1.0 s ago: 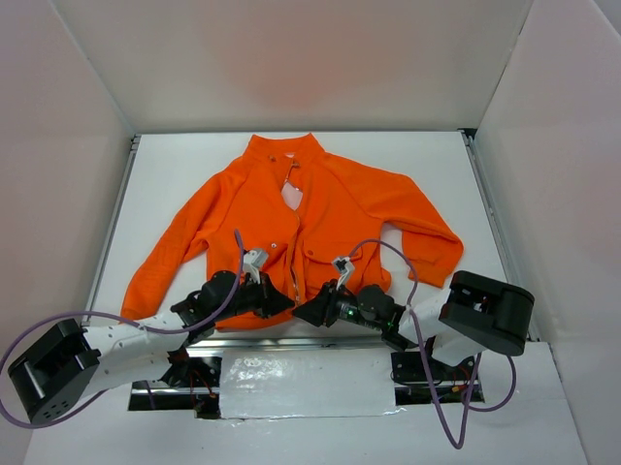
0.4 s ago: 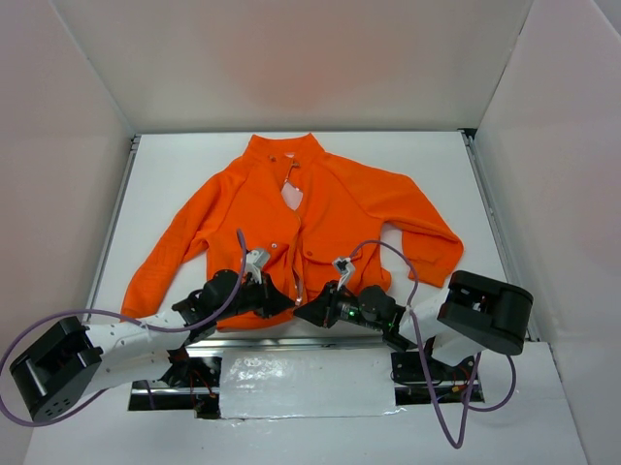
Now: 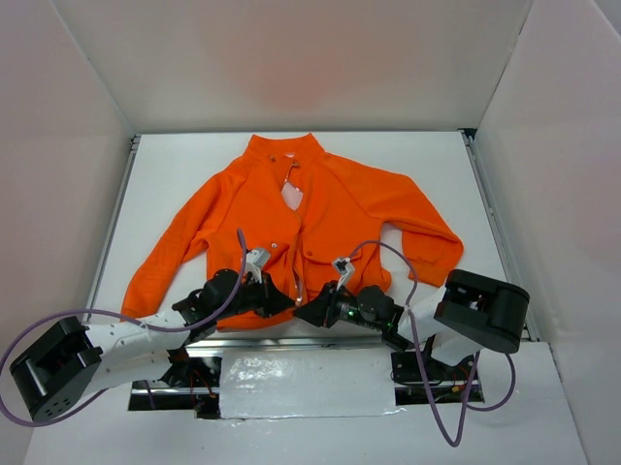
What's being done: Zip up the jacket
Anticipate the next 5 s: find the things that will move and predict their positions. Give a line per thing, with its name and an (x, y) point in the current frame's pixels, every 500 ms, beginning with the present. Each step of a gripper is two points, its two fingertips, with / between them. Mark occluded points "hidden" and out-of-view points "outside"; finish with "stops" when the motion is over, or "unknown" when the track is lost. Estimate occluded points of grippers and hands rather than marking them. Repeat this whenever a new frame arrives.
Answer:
robot's right gripper: (293, 311)/(296, 310) (294, 311)/(296, 311) (294, 311)/(294, 311) (294, 307)/(294, 307) (295, 305)/(295, 305) (296, 294)/(296, 294) (291, 271)/(291, 271) (296, 248)/(296, 248) (293, 200)/(293, 200) (287, 173)/(287, 173) (287, 145)/(287, 145)

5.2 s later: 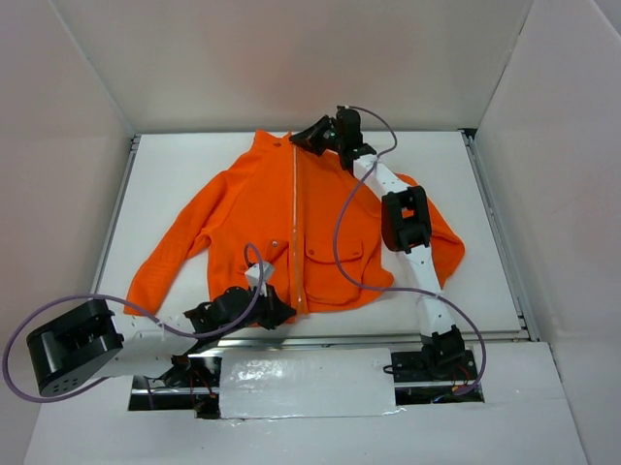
orange jacket: (295, 230) (297, 225) (299, 220) (301, 217) (301, 223) stops
robot's left gripper: (295, 311)/(295, 311) (295, 312)/(295, 312) (290, 304)/(290, 304) (296, 303)/(296, 303) (279, 306)/(301, 310) (247, 248)/(278, 243) (136, 225)/(171, 205) (107, 273)/(143, 253) stops
robot's right gripper: (291, 138)/(291, 138) (297, 122)/(297, 122) (308, 112)/(308, 112) (310, 110)/(310, 111) (334, 75)/(339, 89) (368, 104)/(389, 113) (421, 225)/(450, 228) (442, 246)/(474, 253) stops

